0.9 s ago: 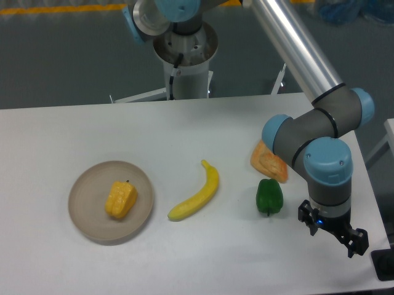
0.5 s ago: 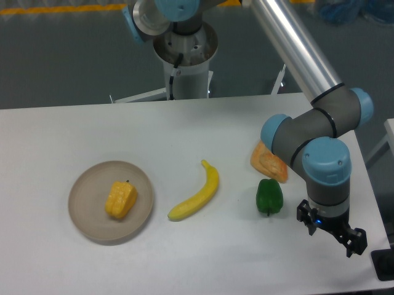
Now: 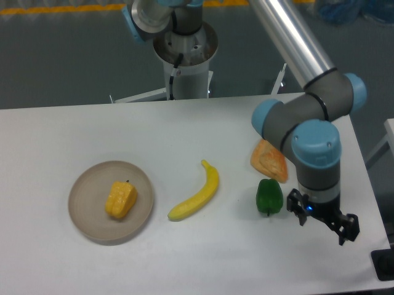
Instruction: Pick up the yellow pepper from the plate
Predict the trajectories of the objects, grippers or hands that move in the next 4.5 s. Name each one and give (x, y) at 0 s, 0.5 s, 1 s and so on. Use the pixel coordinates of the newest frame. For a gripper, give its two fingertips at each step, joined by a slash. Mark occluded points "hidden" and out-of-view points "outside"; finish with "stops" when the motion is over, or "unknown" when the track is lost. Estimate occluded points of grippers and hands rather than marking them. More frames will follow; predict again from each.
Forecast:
yellow pepper: (121, 200) (121, 200) (121, 200) (121, 200) (121, 200) (121, 200) (121, 200) (147, 196) (194, 190) (254, 181)
gripper: (345, 242)/(308, 223) (306, 216)/(269, 202) (200, 188)/(164, 180) (135, 180)/(105, 166) (134, 186)/(105, 172) (136, 192)/(108, 178) (130, 193)/(115, 186) (129, 192)/(117, 187) (162, 186)/(150, 180) (267, 173)/(254, 167)

